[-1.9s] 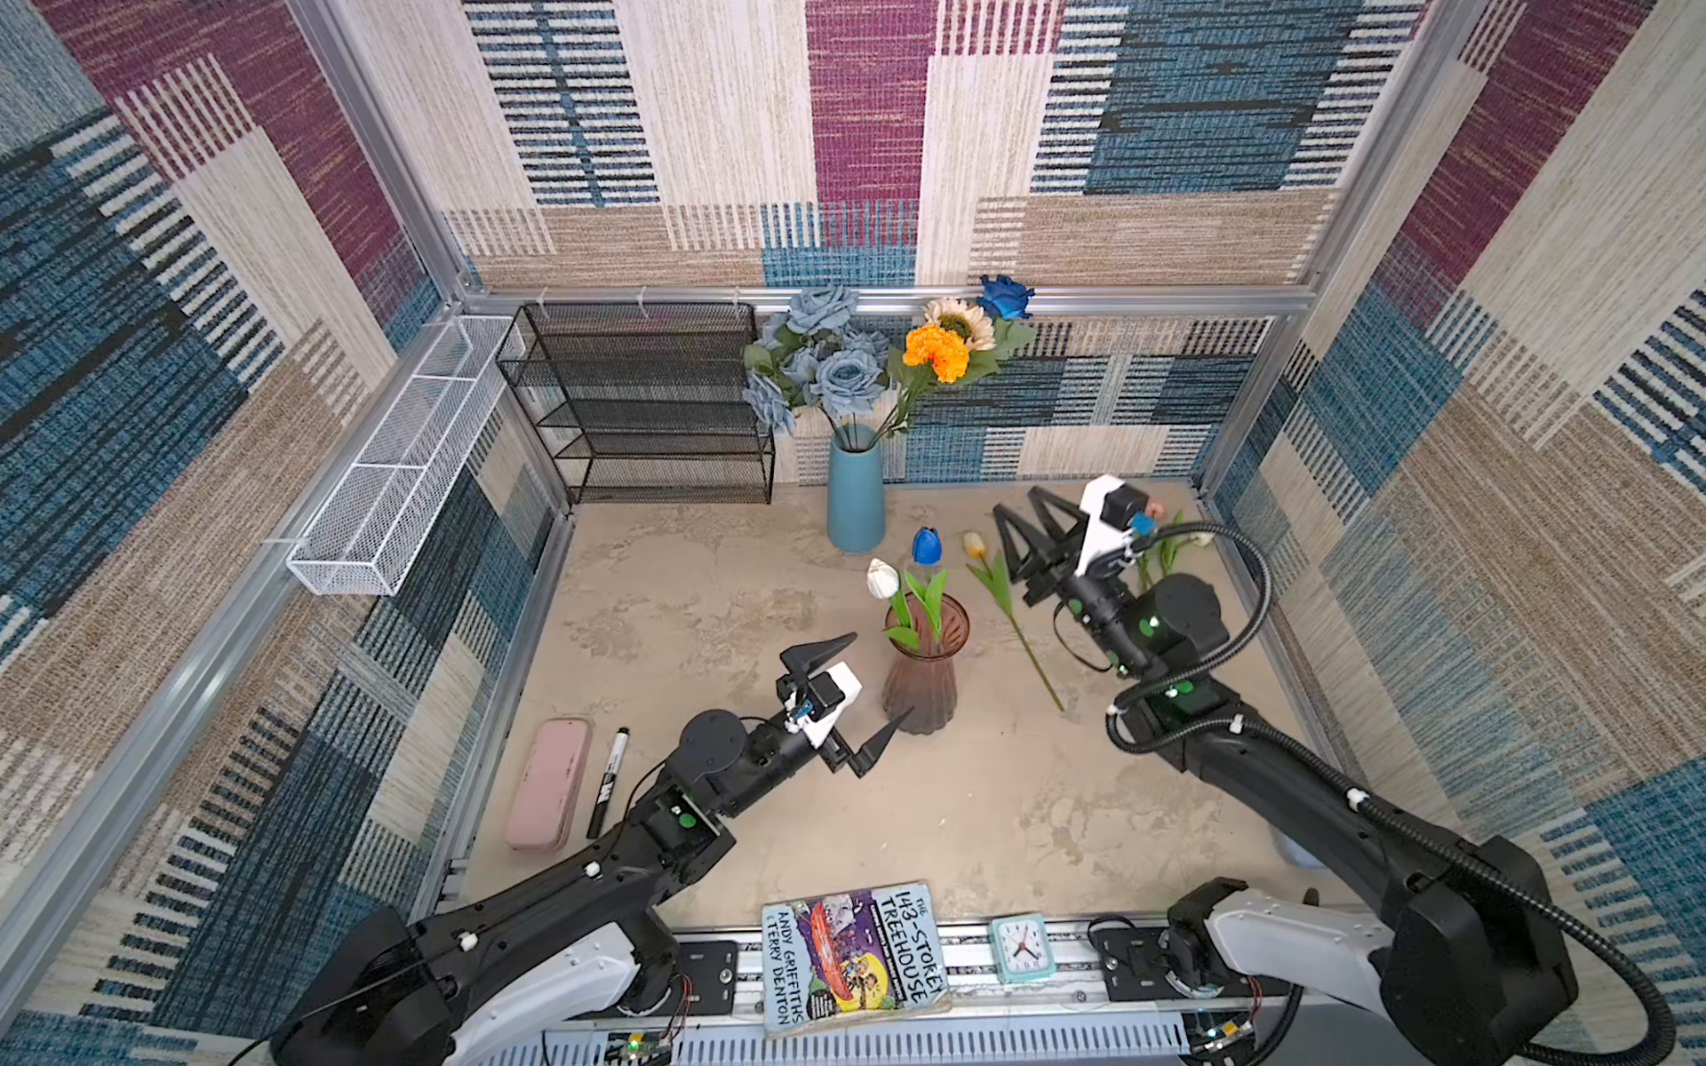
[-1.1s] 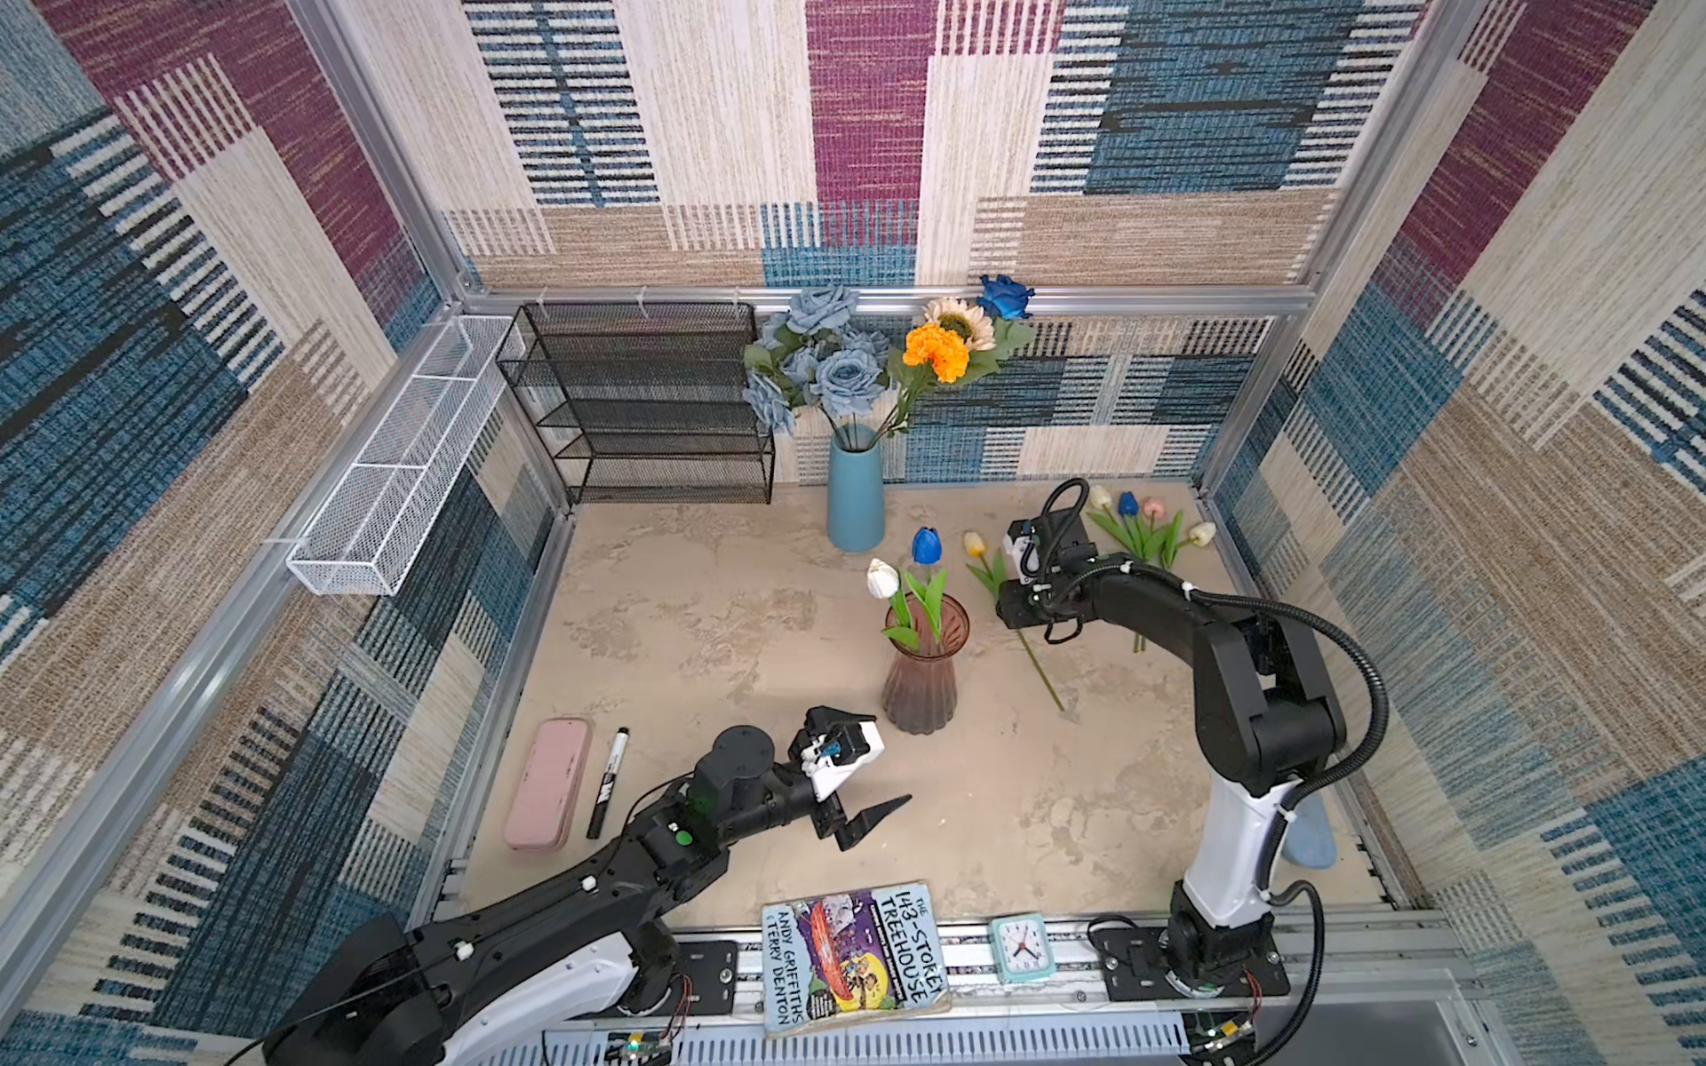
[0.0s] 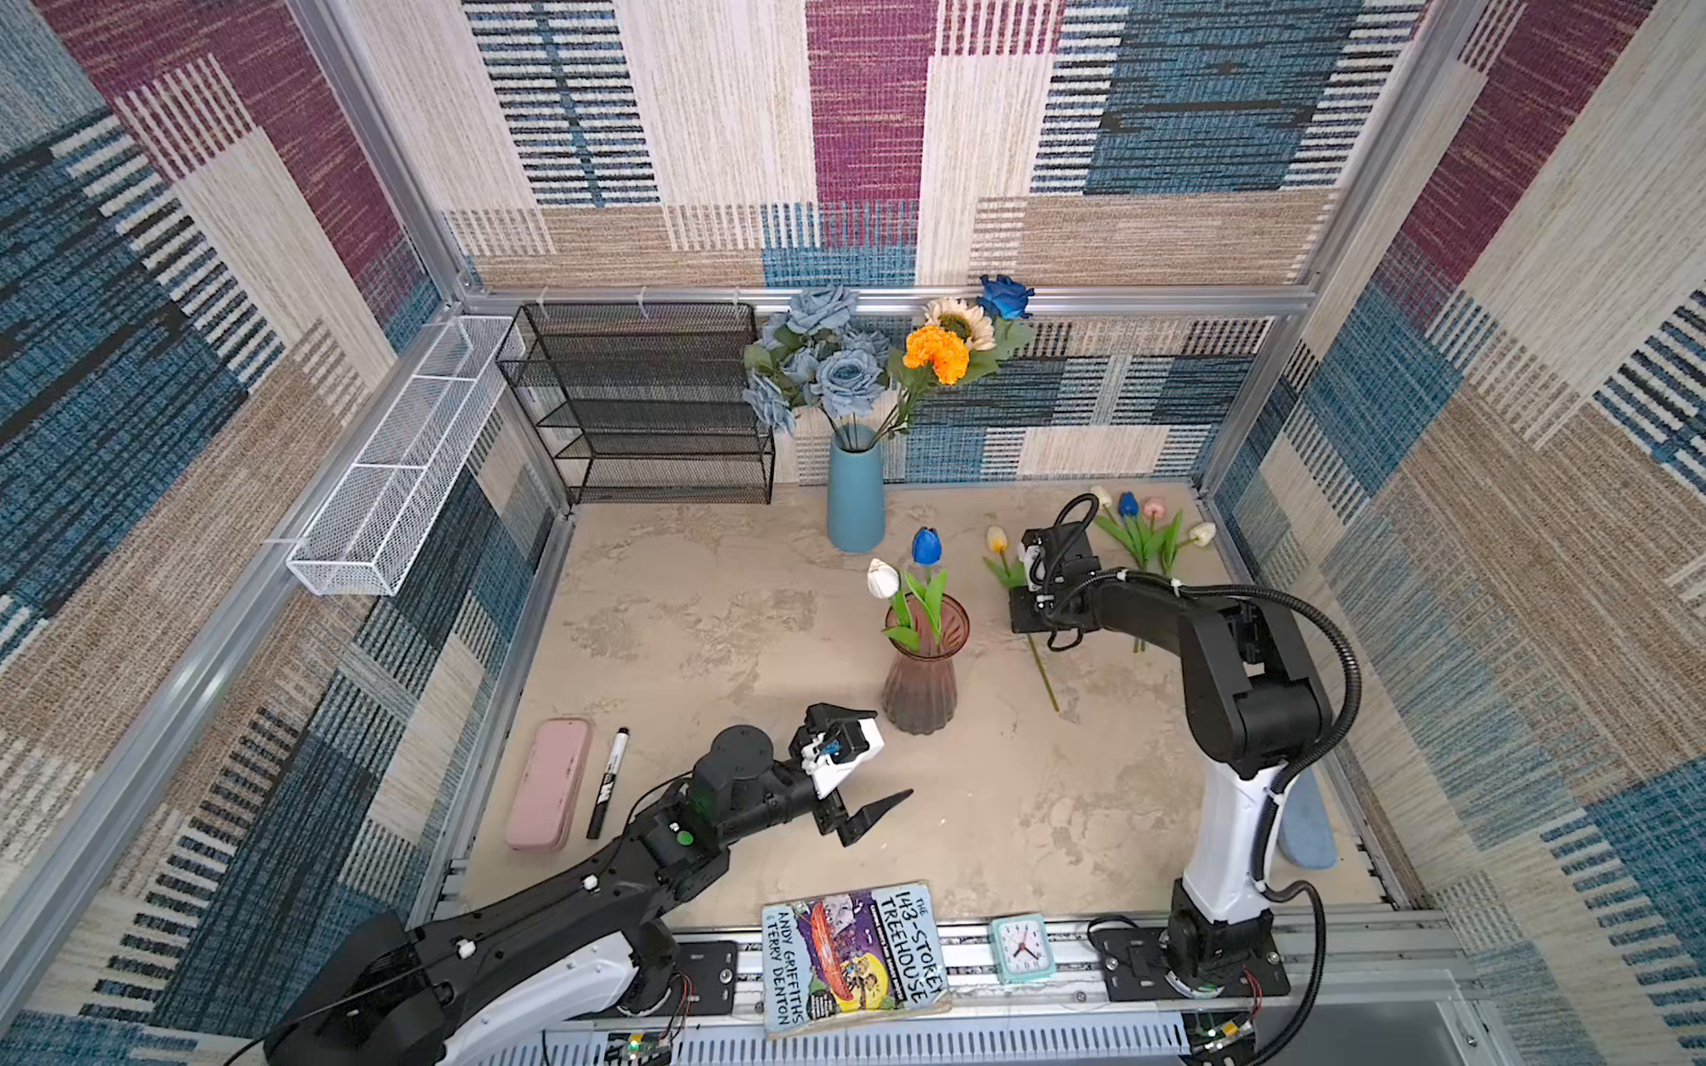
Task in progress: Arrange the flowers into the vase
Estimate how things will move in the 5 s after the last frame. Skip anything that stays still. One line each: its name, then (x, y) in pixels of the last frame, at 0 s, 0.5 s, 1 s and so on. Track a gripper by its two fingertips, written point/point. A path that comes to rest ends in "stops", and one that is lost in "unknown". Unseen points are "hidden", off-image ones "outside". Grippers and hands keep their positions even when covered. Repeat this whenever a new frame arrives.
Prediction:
yellow-white tulip: (1021, 602) (1029, 592) (1050, 490) (1018, 469) (981, 464) (946, 490) (926, 526) (920, 584) stops
robot's left gripper: (876, 716)/(909, 791) (868, 698)/(909, 770) (869, 665)/(916, 739) (843, 639)/(900, 709) (843, 638)/(899, 707) (847, 641)/(902, 708) (850, 640)/(904, 709) (850, 642)/(904, 710) (838, 640)/(890, 720) (868, 698)/(897, 782) (877, 707)/(904, 787)
robot's right gripper: (1021, 614)/(1023, 614) (1027, 603)/(1028, 603) (1047, 527)/(1049, 527) (1007, 528)/(1007, 526) (967, 520)/(967, 518) (941, 547)/(942, 545) (924, 578)/(925, 576) (936, 598)/(947, 578) (1020, 546)/(1057, 523) (1109, 484)/(1142, 488) (1135, 552)/(1155, 557)

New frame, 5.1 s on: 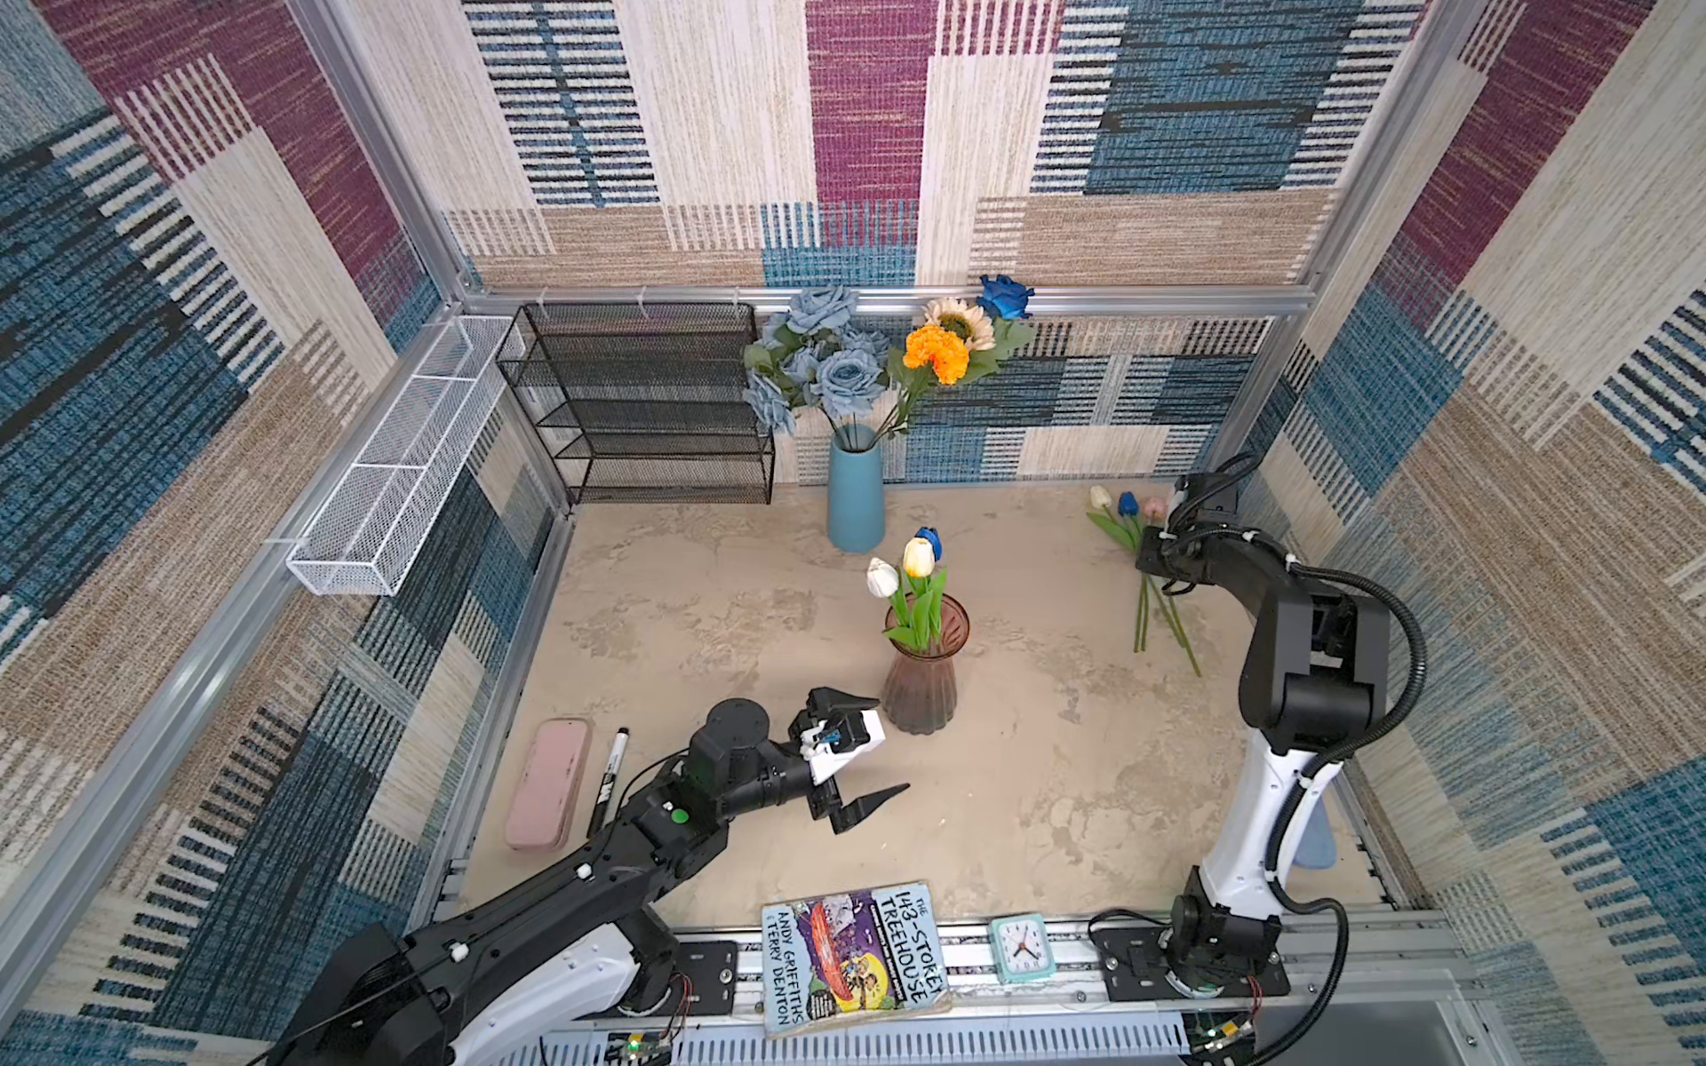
pink tulip: (1149, 560) (1149, 560) (1148, 560) (1145, 561) (1145, 562) (1156, 540) (1154, 472) (1076, 461) (996, 482) (951, 520) (929, 573)
robot's left gripper: (878, 705)/(906, 785) (879, 702)/(907, 781) (880, 702)/(908, 781) (881, 699)/(910, 777) (880, 697)/(910, 774) (878, 693)/(909, 771) (867, 677)/(903, 760) (856, 657)/(900, 742) (861, 654)/(907, 731) stops
robot's right gripper: (1148, 555)/(1165, 559) (1154, 559)/(1168, 563) (1143, 564)/(1155, 568) (1134, 566)/(1143, 569) (1138, 569)/(1145, 571) (1150, 553)/(1152, 553) (1157, 489)/(1160, 490) (1052, 531)/(1054, 529) (974, 538)/(974, 535) (937, 571)/(938, 568) (933, 594)/(941, 568)

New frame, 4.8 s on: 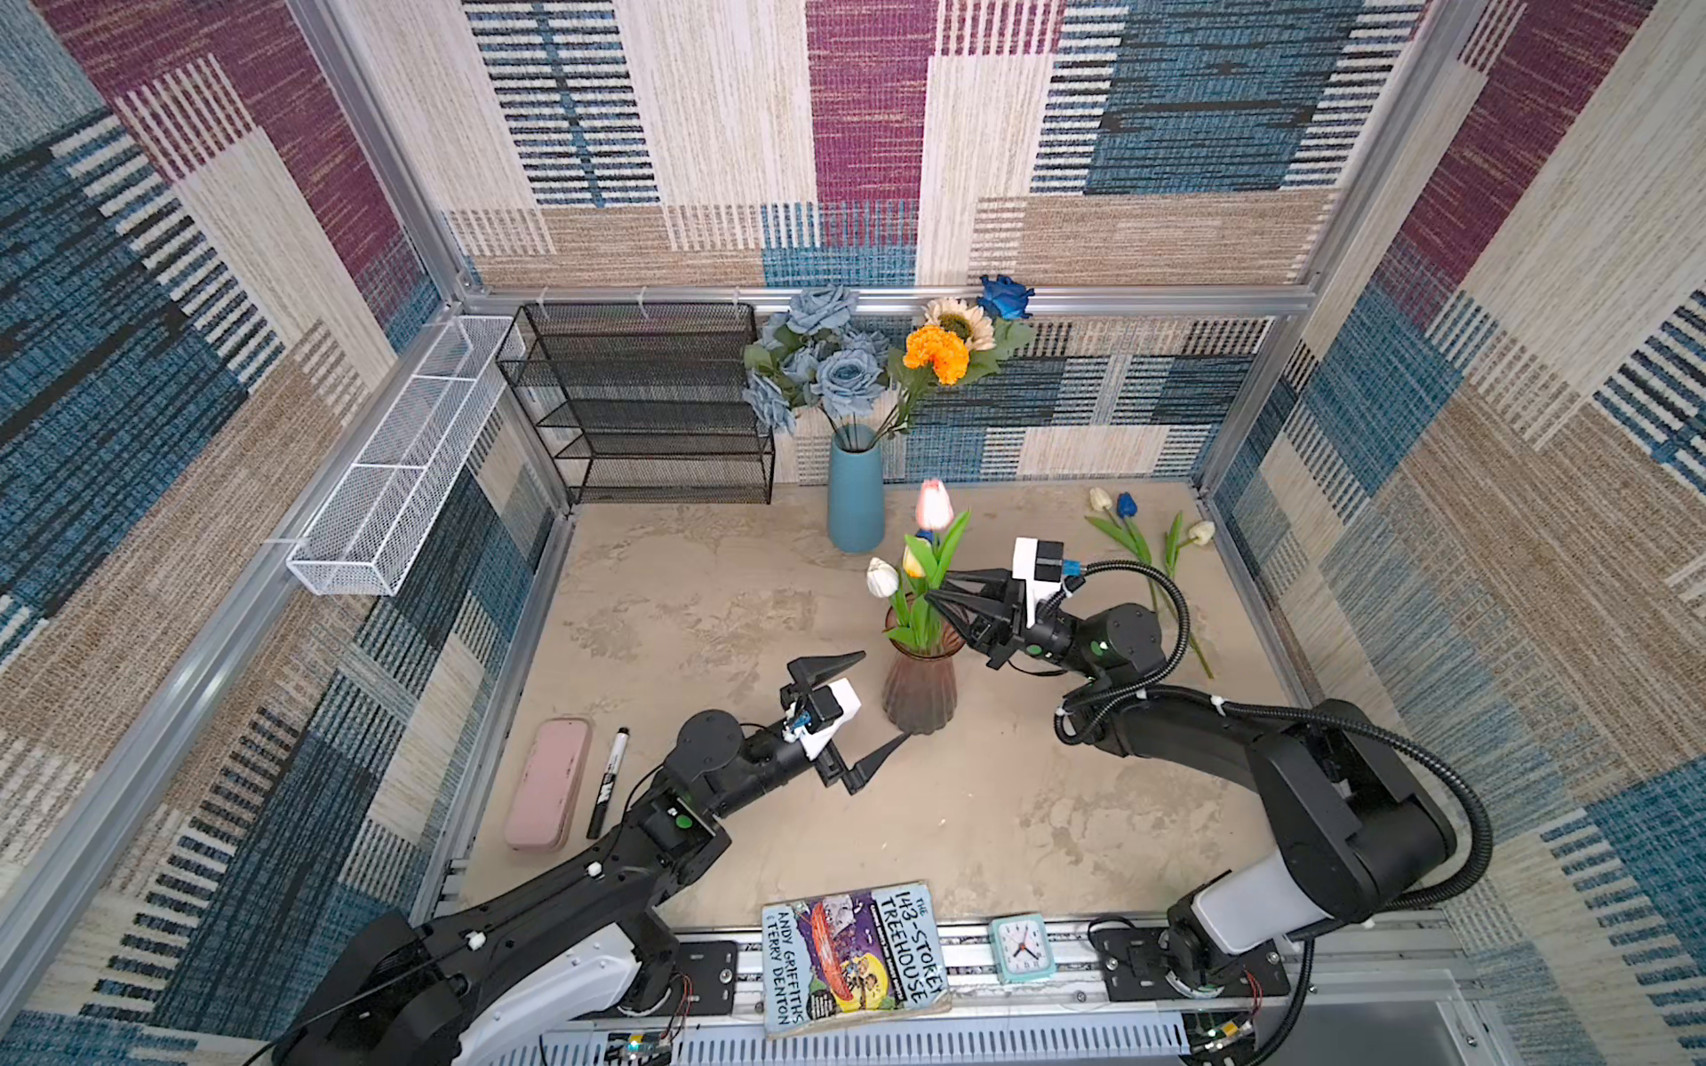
pink tulip: (930, 560) (925, 600) (920, 623) (916, 627) stops
white tulip: (1173, 568) (1173, 568) (1173, 568) (1173, 568) (1173, 568) (1173, 568) (1196, 545) (1195, 501) (1118, 458) (1053, 464) (1013, 486)
robot's left gripper: (865, 656)/(909, 730) (870, 653)/(914, 729) (882, 682)/(913, 762) (897, 699)/(922, 776) (899, 698)/(924, 775) (897, 699)/(922, 776) (899, 690)/(925, 768) (893, 675)/(923, 756) (858, 634)/(907, 710) stops
robot's right gripper: (928, 593)/(933, 575) (949, 588)/(972, 545) (1068, 457)/(1101, 449) (1148, 526)/(1168, 530) (1155, 562)/(1173, 564) (1167, 568)/(1179, 570) (1186, 538)/(1189, 539) (1197, 477)/(1199, 477) (1082, 484)/(1083, 482) (1022, 496)/(1023, 493) (984, 519)/(985, 517)

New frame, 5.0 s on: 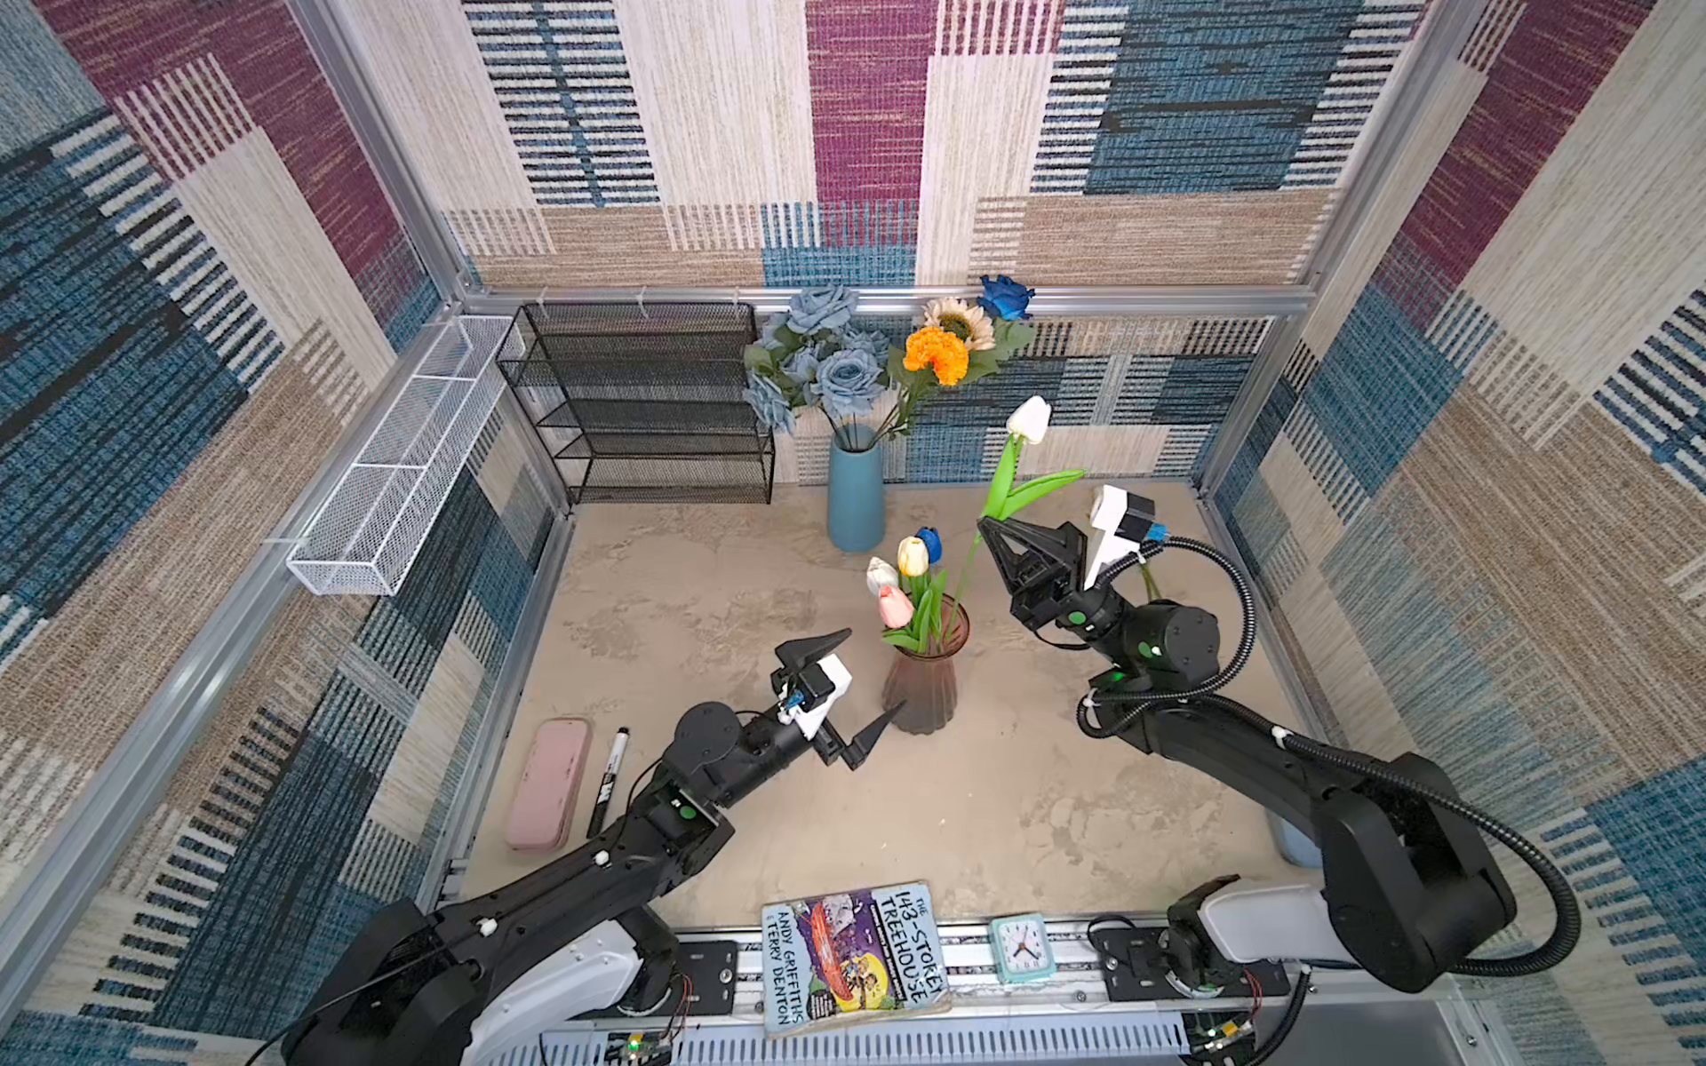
white tulip: (1010, 488) (995, 500) (979, 526) (968, 553) (955, 585) stops
robot's right gripper: (983, 521)/(983, 519) (965, 531)/(966, 529) (954, 550)/(956, 548) (948, 581)/(955, 571) (957, 601)/(992, 563) (1063, 476)/(1104, 470) (1128, 525)/(1149, 528) (1153, 562)/(1174, 565) (1150, 578)/(1156, 578) stops

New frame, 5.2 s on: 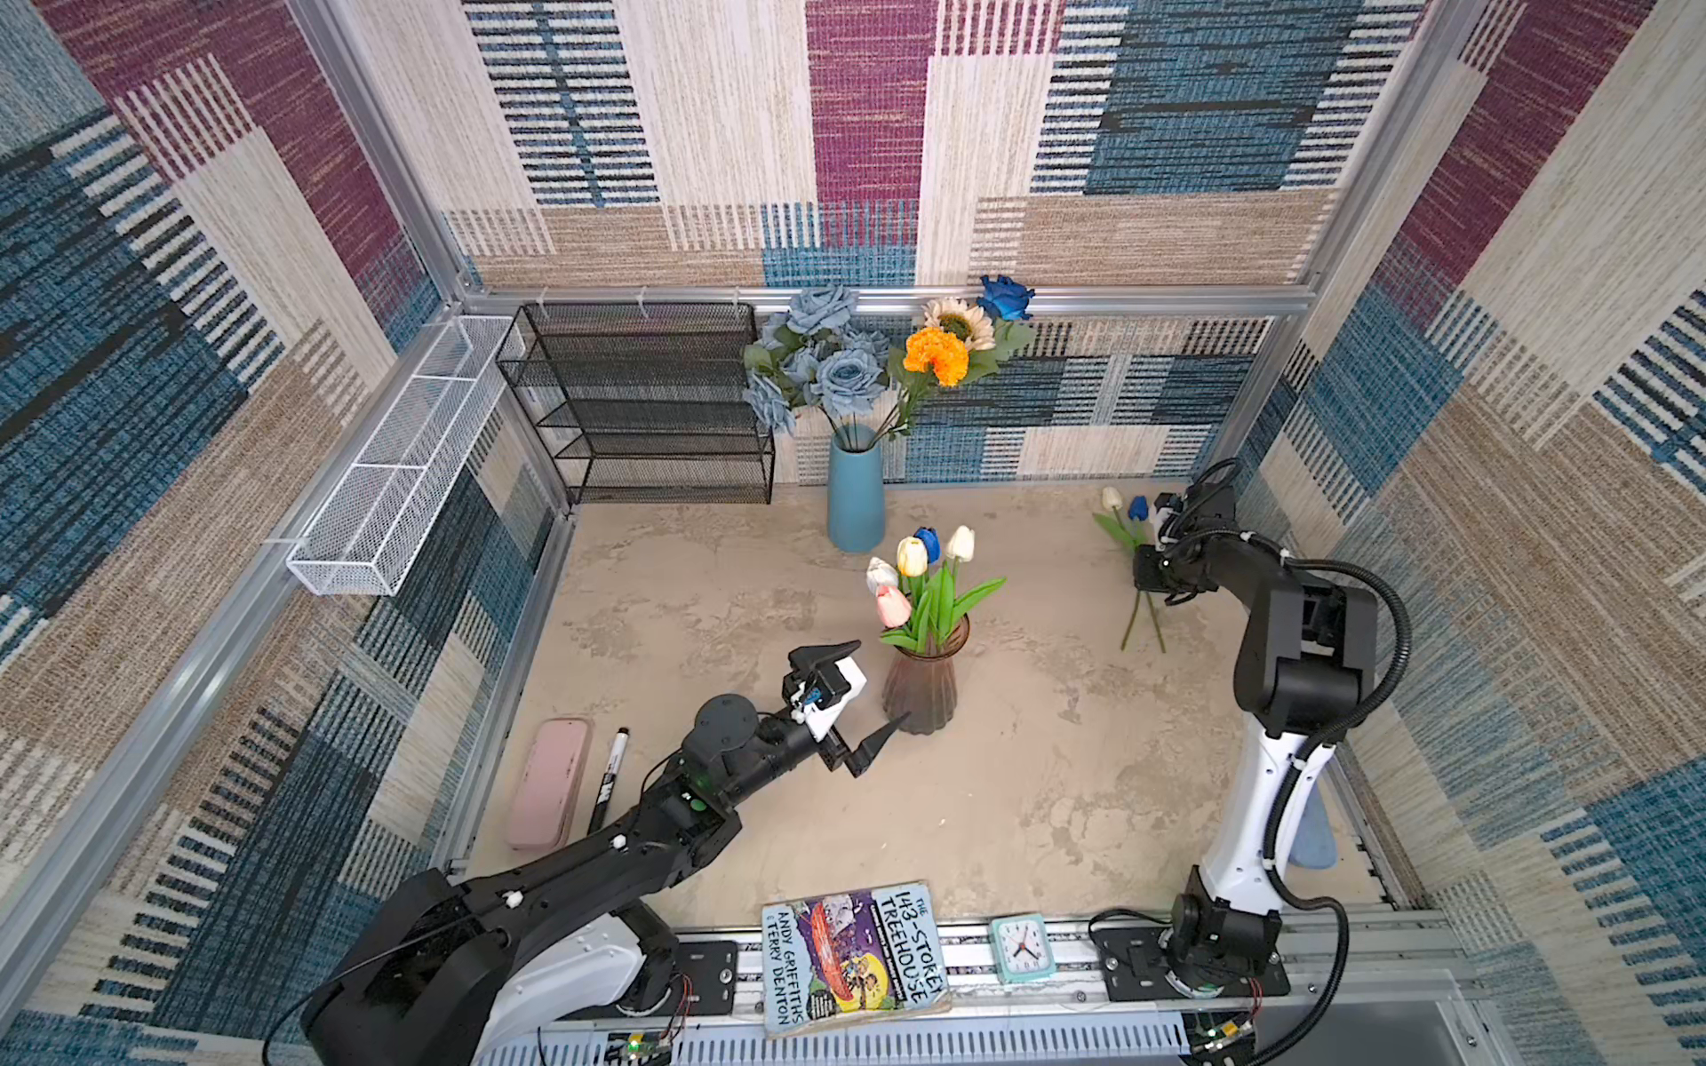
cream tulip: (1133, 552) (1133, 552) (1135, 552) (1123, 510) (1095, 467) (1034, 450) (988, 488) (945, 525) (938, 583) (950, 627) (954, 632)
robot's right gripper: (1139, 576)/(1148, 577) (1135, 568)/(1157, 571) (1142, 579)/(1146, 580) (1147, 565)/(1149, 565) (1102, 492)/(1104, 492) (1027, 529)/(1028, 527) (967, 561)/(968, 559) (946, 581)/(947, 579) (934, 610)/(944, 591) (940, 609)/(964, 573) (957, 558)/(1010, 506)

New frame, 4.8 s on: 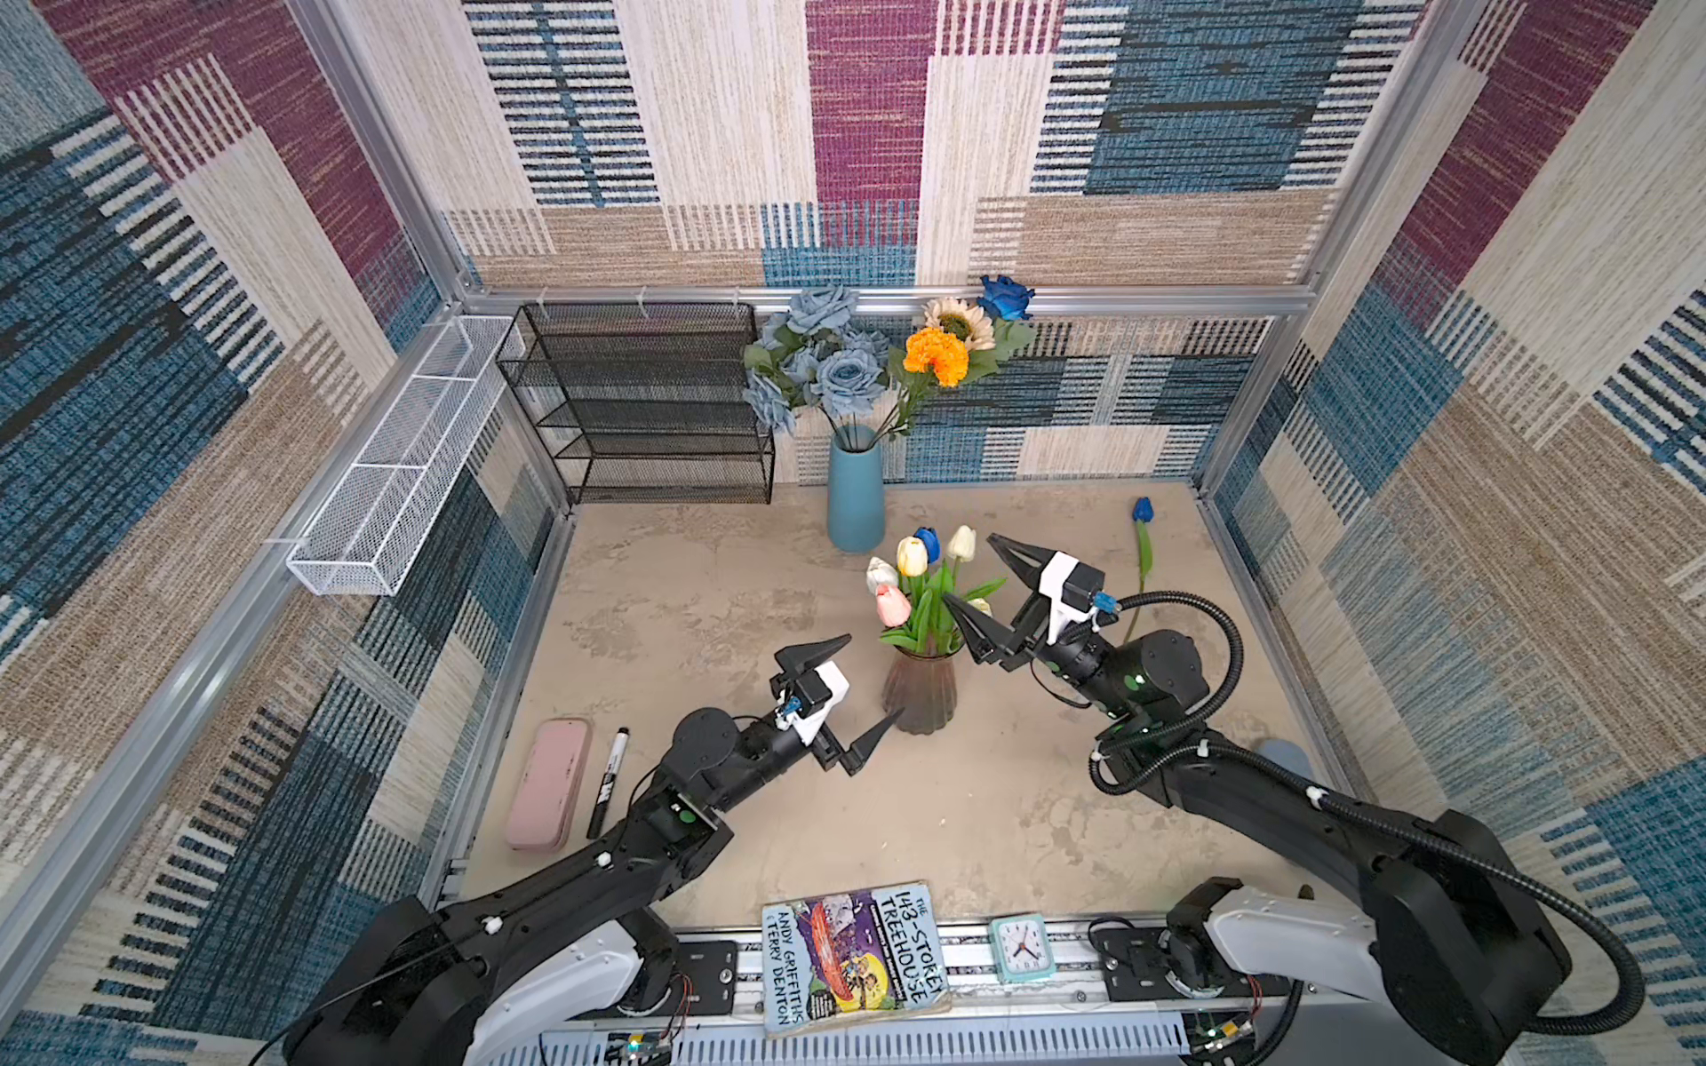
blue tulip: (1141, 560) (1141, 560) (1141, 560) (1141, 560) (1141, 560) (1143, 562) (1144, 562) (1137, 571) (1106, 511) (1050, 491) (1019, 555)
orange flower: (933, 354) (933, 354) (933, 354) (933, 354) (931, 362) (922, 402) (879, 433) stops
robot's left gripper: (851, 639)/(902, 707) (849, 635)/(899, 711) (865, 675)/(903, 755) (883, 680)/(915, 758) (879, 679)/(913, 757) (877, 676)/(912, 754) (876, 671)/(912, 749) (866, 666)/(905, 744) (838, 654)/(888, 723) (842, 647)/(893, 714) (846, 641)/(898, 708)
robot's right gripper: (945, 594)/(988, 540) (1068, 453)/(1111, 448) (1165, 523)/(1197, 535) (1150, 550)/(1175, 560) (1142, 567)/(1160, 573) (1136, 571)/(1152, 575) (1137, 576)/(1152, 580) (1139, 580)/(1141, 580) (1108, 534)/(1110, 534) (1038, 544)/(1039, 542) (1009, 596)/(1010, 592)

